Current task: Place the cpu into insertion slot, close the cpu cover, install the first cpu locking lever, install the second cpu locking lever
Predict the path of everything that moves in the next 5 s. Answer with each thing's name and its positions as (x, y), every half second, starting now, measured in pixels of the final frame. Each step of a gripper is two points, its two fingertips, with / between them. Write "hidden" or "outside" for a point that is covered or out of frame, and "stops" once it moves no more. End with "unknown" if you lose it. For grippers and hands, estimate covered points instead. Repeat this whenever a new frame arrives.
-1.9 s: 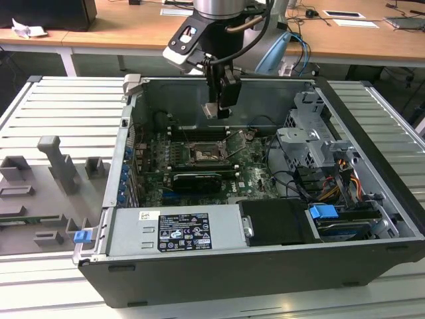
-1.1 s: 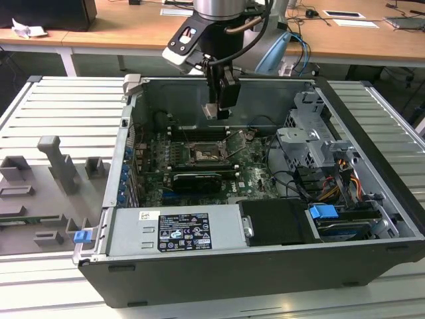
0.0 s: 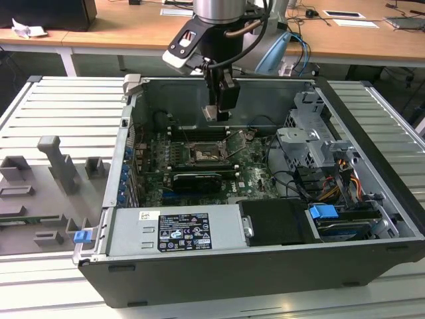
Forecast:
silver CPU chip: (215, 112) (215, 114) (215, 115) (215, 117) (214, 118) (214, 119) (214, 120) (214, 121) stops
gripper: (222, 124)/(215, 110) (222, 125)/(215, 111) (221, 127)/(215, 113) (221, 129)/(215, 115) (221, 130)/(215, 115) (221, 130)/(215, 116) (221, 132)/(215, 118) (221, 133)/(215, 119) (220, 134)/(214, 120) stops

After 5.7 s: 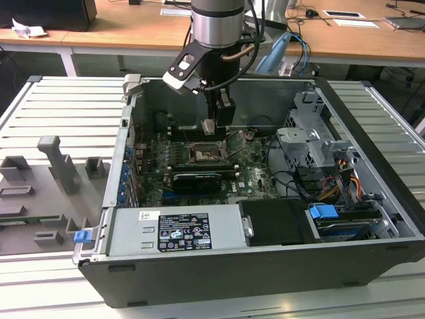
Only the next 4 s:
silver CPU chip: (212, 126) (212, 127) (212, 129) (211, 132) (211, 134) (210, 135) (210, 137) stops
gripper: (220, 138)/(214, 124) (218, 139)/(214, 125) (218, 141)/(214, 127) (218, 144)/(213, 130) (217, 147)/(214, 132) (217, 148)/(214, 134) (216, 149)/(214, 135) (216, 152)/(213, 138) (214, 153)/(212, 139)

